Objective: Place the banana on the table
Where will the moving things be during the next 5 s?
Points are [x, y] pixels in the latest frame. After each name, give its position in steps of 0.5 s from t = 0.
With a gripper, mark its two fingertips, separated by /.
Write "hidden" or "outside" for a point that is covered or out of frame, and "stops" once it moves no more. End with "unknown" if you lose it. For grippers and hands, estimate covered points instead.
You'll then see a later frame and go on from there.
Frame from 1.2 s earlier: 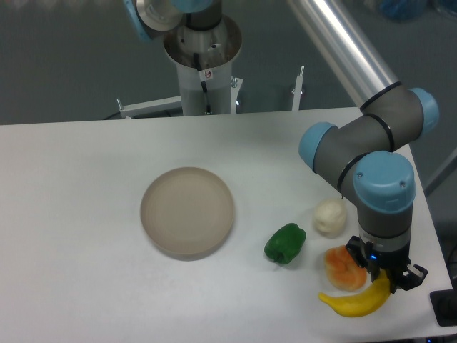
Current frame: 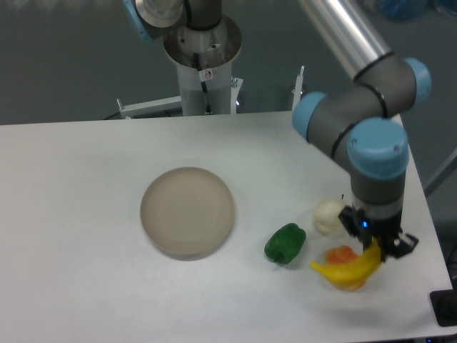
yellow banana: [353, 269] [343, 210] [320, 174] [300, 168] [289, 172] [282, 174] stops
gripper: [382, 259]/[368, 251] [375, 197]/[362, 190] [341, 166]/[331, 158] [308, 164]/[298, 158] [296, 166]/[286, 160] [298, 170]/[288, 164] [298, 171]/[288, 164] [299, 172]/[289, 166] [302, 173]/[288, 165] [329, 177]/[297, 160] [370, 188]/[332, 173]

